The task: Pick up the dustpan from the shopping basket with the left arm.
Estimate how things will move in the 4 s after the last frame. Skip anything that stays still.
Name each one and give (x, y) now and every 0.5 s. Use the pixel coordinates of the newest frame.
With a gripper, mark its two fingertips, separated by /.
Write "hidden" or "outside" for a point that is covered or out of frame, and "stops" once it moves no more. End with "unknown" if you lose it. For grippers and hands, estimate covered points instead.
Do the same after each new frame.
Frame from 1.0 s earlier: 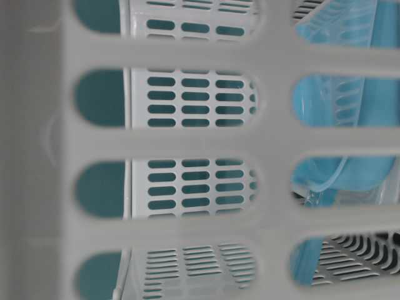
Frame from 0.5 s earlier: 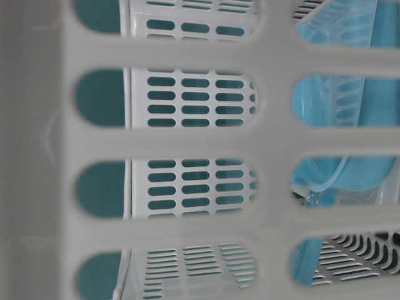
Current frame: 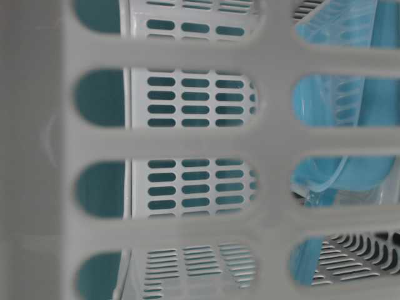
black robot gripper: outside (188, 202)/(203, 238) (255, 198)/(279, 230) (299, 199)/(335, 234) outside outside outside outside outside

